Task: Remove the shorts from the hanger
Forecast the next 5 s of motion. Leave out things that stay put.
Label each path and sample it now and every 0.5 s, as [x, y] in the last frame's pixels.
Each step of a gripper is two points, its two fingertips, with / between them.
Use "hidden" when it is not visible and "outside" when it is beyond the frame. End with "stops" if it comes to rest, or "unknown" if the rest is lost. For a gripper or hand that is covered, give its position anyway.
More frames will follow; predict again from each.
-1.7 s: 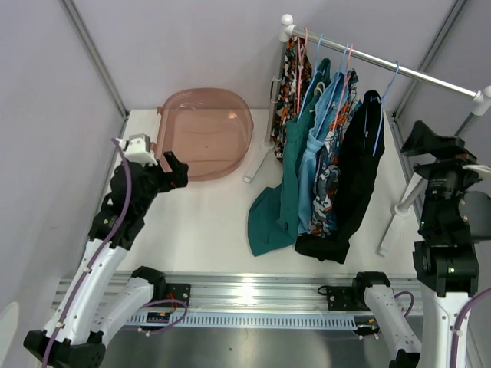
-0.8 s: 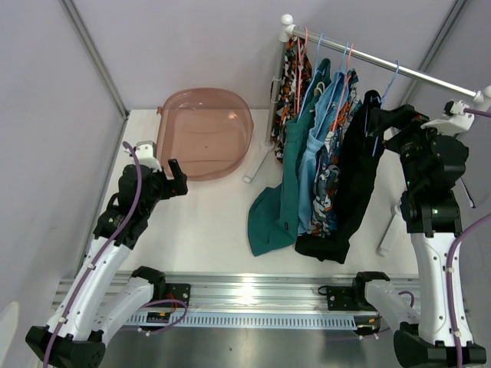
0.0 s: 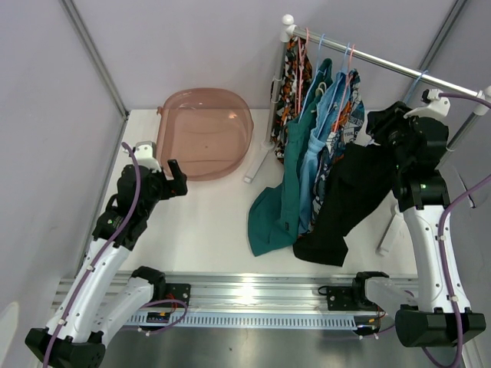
black shorts: [353, 195] [350, 188] [346, 196] [343, 203] [343, 206] [345, 208] [340, 218] [335, 227] [328, 240] [321, 253] [315, 265]
blue wire hanger: [399, 117] [401, 100] [399, 108] [397, 116] [397, 121] [396, 126] [392, 147] [387, 169] [390, 161] [395, 142] [401, 124]
robot's left gripper: [157, 179]/[185, 176] [180, 158]/[206, 164] [300, 184]/[313, 214] [342, 188]/[357, 218] [345, 202]/[357, 225] [348, 217]/[348, 217] [327, 273]/[327, 273] [337, 242]/[337, 242] [335, 230]/[335, 230] [291, 270]/[291, 270] [278, 272]/[278, 272]
robot's right gripper: [371, 113]/[381, 118] [371, 96]/[382, 99] [367, 107]/[377, 109] [366, 120]/[376, 122] [365, 122]/[375, 124] [366, 123]/[377, 125] [364, 125]/[375, 128] [368, 129]/[378, 133] [383, 151]/[393, 153] [369, 120]/[380, 124] [393, 101]/[405, 106]

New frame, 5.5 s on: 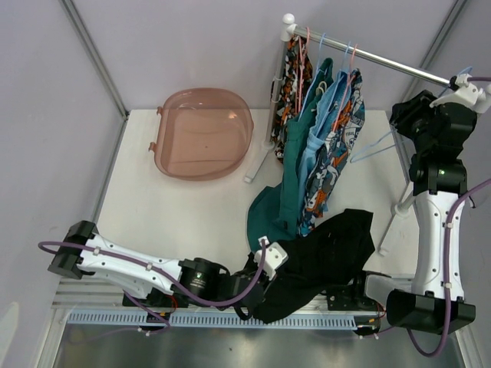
black shorts: [315, 265] [305, 258] [265, 238] [184, 169] [186, 91] [221, 115] [215, 136] stops
blue and orange patterned shorts: [332, 156] [331, 154] [328, 153] [325, 162] [325, 163] [325, 163] [325, 163] [325, 163] [325, 163] [324, 163] [330, 164]
blue wire hanger: [404, 124] [401, 140] [416, 140] [414, 140] [414, 136] [419, 133] [415, 133] [417, 134] [420, 132] stops
pink wire hanger: [344, 91] [342, 92] [342, 90] [342, 90] [342, 90] [342, 90] [342, 90] [342, 90] [342, 90] [343, 91] [355, 92]
robot's left gripper: [278, 272]/[278, 272] [268, 253]/[268, 253] [238, 205]/[238, 205] [159, 95]/[159, 95] [174, 10]/[174, 10] [192, 57]/[205, 57] [180, 108]/[210, 106] [165, 163]/[195, 164] [162, 186]/[191, 188] [163, 193]/[191, 195] [186, 171]/[212, 179]
robot's right gripper: [396, 106]/[406, 112] [392, 122]/[401, 127] [385, 126]/[412, 141] [398, 147]/[425, 165] [368, 164]/[392, 178] [364, 170]/[388, 183] [368, 142]/[392, 152] [335, 101]/[355, 111] [329, 104]/[341, 109] [335, 110]/[335, 110] [346, 111]/[346, 111]

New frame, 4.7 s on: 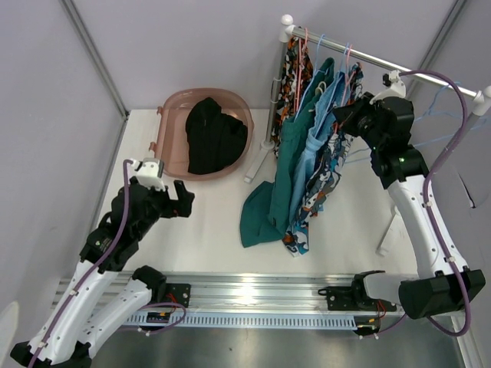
blue and orange patterned shorts: [324, 164] [336, 163] [339, 162] [340, 163] [335, 169] [327, 181] [326, 188] [326, 219] [317, 246] [302, 246] [242, 212]
blue wire hanger: [422, 130] [420, 133] [415, 140] [418, 133] [420, 125] [420, 123] [424, 126] [424, 131] [417, 139] [413, 140] [420, 132]
pink wire hanger: [344, 92] [366, 93] [372, 92] [374, 93] [373, 99] [376, 122] [395, 167] [400, 157] [399, 112] [392, 129] [394, 129]
robot's left gripper: [165, 191]/[193, 194] [233, 158]/[256, 175] [320, 199]/[338, 225] [335, 197]/[342, 204] [323, 231]/[323, 231] [306, 248]/[306, 248] [322, 167]/[322, 167] [304, 230]/[304, 230] [264, 263]/[264, 263] [249, 248]/[249, 248] [204, 156]/[204, 156]
robot's right gripper: [336, 111]/[337, 111] [354, 112]/[354, 112] [360, 112]/[360, 112] [362, 115]/[362, 116] [363, 112]/[363, 112] [372, 100]/[372, 100] [396, 163]/[396, 163] [406, 160]/[406, 160] [394, 107]/[394, 107] [388, 127]/[388, 127] [375, 131]/[400, 148]

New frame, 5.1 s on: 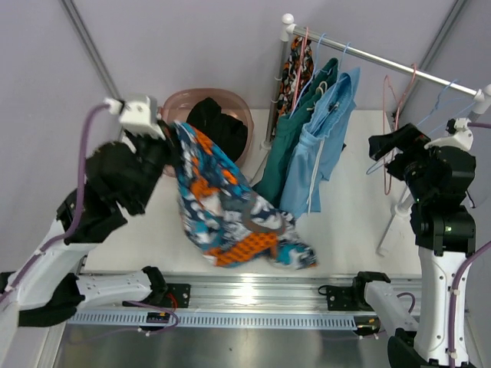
blue and orange patterned shorts: [230, 205] [178, 116] [218, 121] [222, 133] stops
light blue shorts: [318, 143] [316, 149] [316, 150] [316, 150] [316, 150] [319, 149] [335, 147] [347, 147] [349, 149] [348, 158] [347, 170]
blue wire hanger: [422, 130] [433, 128] [427, 129] [418, 137] [423, 133] [417, 138] [418, 138] [418, 138] [418, 138] [418, 138] [424, 136]
pink wire hanger: [395, 129] [390, 123] [391, 124] [395, 131] [395, 127] [398, 129] [400, 132] [401, 133] [401, 133] [401, 133] [411, 135]
blue wire hanger: [334, 90] [334, 90] [334, 90] [334, 90] [333, 91] [336, 92] [358, 94] [371, 100] [372, 103] [369, 106] [366, 119]
robot's left gripper: [185, 125]/[185, 125] [173, 1]/[173, 1] [199, 76]/[224, 72] [181, 113]/[210, 114] [160, 181]/[188, 184] [158, 192]/[186, 195] [203, 171]/[226, 183] [292, 180]/[311, 202] [326, 190]/[328, 193] [314, 236]/[314, 236] [316, 245]/[316, 245]
robot's right gripper: [373, 137]/[398, 154] [351, 168]/[373, 181] [346, 170]/[366, 182] [352, 133]/[370, 144] [324, 101]/[338, 111] [320, 104]/[320, 104] [343, 107]/[343, 107] [350, 117]/[350, 117] [352, 121]/[352, 122] [350, 123]/[350, 124] [350, 127]/[350, 127]

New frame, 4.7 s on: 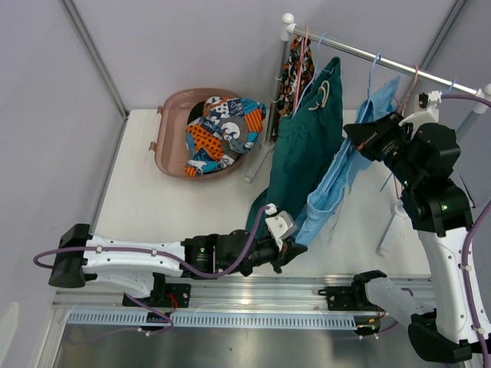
light blue shorts: [346, 161] [347, 176] [349, 191] [330, 216] [298, 241] [297, 241] [316, 245] [336, 249] [341, 242] [332, 233] [326, 232]
blue wire hanger: [418, 138] [427, 135] [437, 131] [441, 132] [443, 134] [443, 134] [437, 138] [431, 142] [431, 138] [431, 135] [436, 140]
pink wire hanger: [401, 133] [417, 135] [434, 138] [437, 138] [439, 138] [439, 138] [433, 139] [427, 139] [426, 135] [425, 132] [431, 138]
blue wire hanger: [368, 109] [365, 127] [361, 145] [345, 132] [327, 110] [341, 98] [340, 123] [336, 151] [313, 173] [333, 193] [325, 187]
robot's left gripper: [307, 248]/[307, 248] [326, 237]/[326, 237] [318, 177]/[318, 177] [264, 200]/[264, 200] [254, 210]/[254, 210] [254, 215]/[254, 215] [275, 218]/[275, 218] [391, 224]/[391, 224] [377, 199]/[377, 199] [325, 154]/[325, 154] [319, 154]/[319, 154]
robot's right gripper: [349, 125]/[349, 126] [352, 126]/[352, 126] [341, 150]/[341, 150] [340, 133]/[340, 133] [311, 109]/[311, 109] [324, 97]/[324, 97] [329, 116]/[329, 116] [322, 148]/[321, 148] [299, 177]/[299, 177] [322, 199]/[322, 199] [304, 198]/[304, 198]

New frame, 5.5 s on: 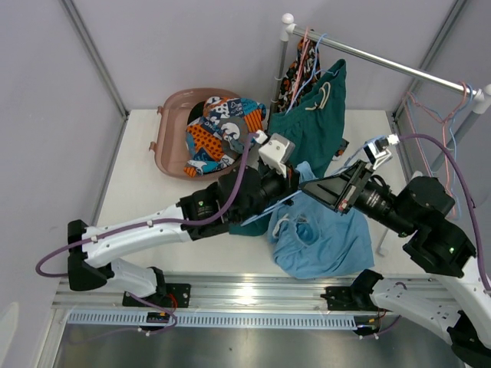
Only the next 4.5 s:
light blue shorts: [320, 230] [317, 240] [318, 244] [299, 242] [277, 240] [274, 240] [274, 241] [275, 241] [274, 241] [266, 238]
blue wire hanger: [440, 144] [439, 141] [437, 137] [434, 137] [430, 137] [432, 133] [430, 135] [426, 135] [428, 132] [435, 137]
pink wire hanger: [437, 143] [434, 142] [431, 137] [427, 136] [416, 129] [389, 101] [379, 109] [373, 115] [373, 119] [375, 127]
blue wire hanger: [316, 180] [320, 171] [327, 162] [341, 143] [348, 121] [331, 113] [372, 119] [398, 128] [399, 134] [415, 148]
robot's left gripper: [307, 173]/[307, 173] [301, 191]/[301, 191] [298, 194]/[298, 194] [265, 200]/[265, 200] [217, 200]/[217, 200] [209, 201]/[209, 201] [208, 205]/[208, 205] [212, 207]/[212, 207] [212, 206]/[212, 206] [200, 181]/[200, 181]
robot's right gripper: [298, 182]/[298, 183] [302, 171]/[303, 171] [302, 164]/[302, 165] [350, 151]/[350, 151] [327, 117]/[327, 117] [305, 107]/[305, 107] [366, 109]/[365, 109] [389, 117]/[389, 118] [401, 127]/[376, 132] [405, 137]/[398, 152]

